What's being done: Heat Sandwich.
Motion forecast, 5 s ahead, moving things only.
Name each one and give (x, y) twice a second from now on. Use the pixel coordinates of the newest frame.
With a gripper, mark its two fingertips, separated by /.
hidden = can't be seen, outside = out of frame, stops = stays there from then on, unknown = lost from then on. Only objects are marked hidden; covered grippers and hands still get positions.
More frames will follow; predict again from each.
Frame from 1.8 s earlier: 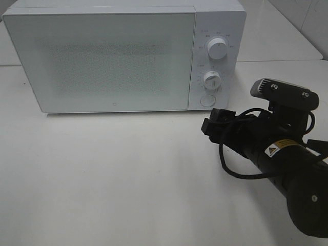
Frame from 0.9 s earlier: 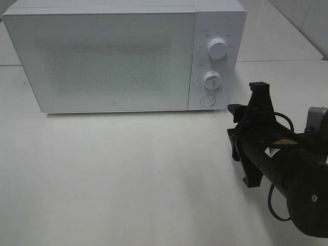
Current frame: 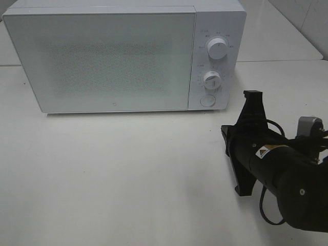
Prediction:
white microwave door: (106, 63) (106, 63) (106, 63) (106, 63) (106, 63) (106, 63) (106, 63) (100, 74) (74, 105) (50, 120) (49, 120)
black robot gripper: (224, 131)/(224, 127) (214, 119)/(214, 115) (210, 107)/(210, 103) (203, 104)/(203, 101) (208, 101)/(208, 98) (206, 101)/(206, 98) (206, 100)/(206, 97) (206, 101)/(206, 98) (206, 101)/(206, 98) (205, 102)/(205, 98) (206, 104)/(206, 101)

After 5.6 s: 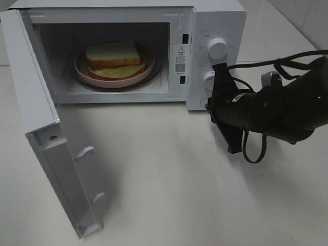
black robot gripper: (208, 108)/(208, 105) (198, 119)/(200, 116) (200, 139)/(201, 135) (210, 144)/(209, 140) (221, 144)/(220, 140) (232, 149)/(231, 140) (220, 154)/(222, 130) (205, 142)/(204, 118) (190, 131)/(187, 106) (166, 112)/(163, 89) (149, 105)/(147, 83)

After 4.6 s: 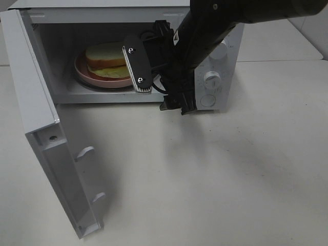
pink plate with sandwich: (115, 65) (115, 65) (115, 65) (115, 65) (116, 65) (118, 65) (123, 63) (123, 66) (121, 68) (121, 71) (120, 75)
black robot gripper: (161, 108)/(159, 86) (146, 105)/(145, 82) (132, 101)/(131, 78) (129, 96)/(129, 78) (127, 92)/(126, 77) (125, 88)/(125, 79) (127, 87)/(127, 83) (131, 91)/(130, 86) (135, 93)/(134, 88) (141, 95)/(140, 91) (149, 99)/(147, 95)

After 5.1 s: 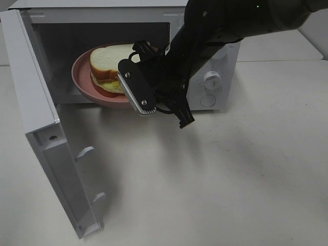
pink plate with sandwich: (120, 76) (129, 88) (142, 98) (161, 105) (183, 108) (209, 109) (238, 106) (276, 105) (301, 110) (316, 117) (327, 124)
black robot gripper: (150, 100)/(149, 95) (163, 114)/(161, 109) (177, 130)/(175, 124) (195, 149)/(191, 141) (215, 159)/(211, 149) (239, 163)/(234, 153) (267, 155)/(263, 147) (297, 150)/(296, 143) (314, 150)/(313, 143) (322, 151)/(322, 145) (327, 153)/(327, 147)

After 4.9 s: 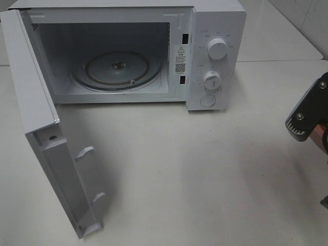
pink plate with sandwich: (327, 123) (327, 117) (327, 107) hidden hidden hidden hidden hidden (327, 148) stops
black robot gripper: (327, 153)/(327, 147) (319, 144)/(320, 139) (304, 131)/(307, 126) (321, 124)/(322, 119) (327, 128)/(327, 123) (326, 136)/(327, 131) (324, 145)/(326, 140) (315, 157)/(318, 152) (307, 165)/(312, 160) (302, 164)/(315, 158) (294, 160)/(317, 150)

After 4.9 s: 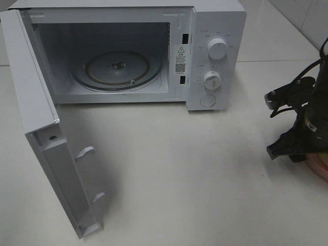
black robot gripper: (296, 161)/(318, 152) (284, 155)/(316, 140) outside outside outside outside outside outside outside outside outside

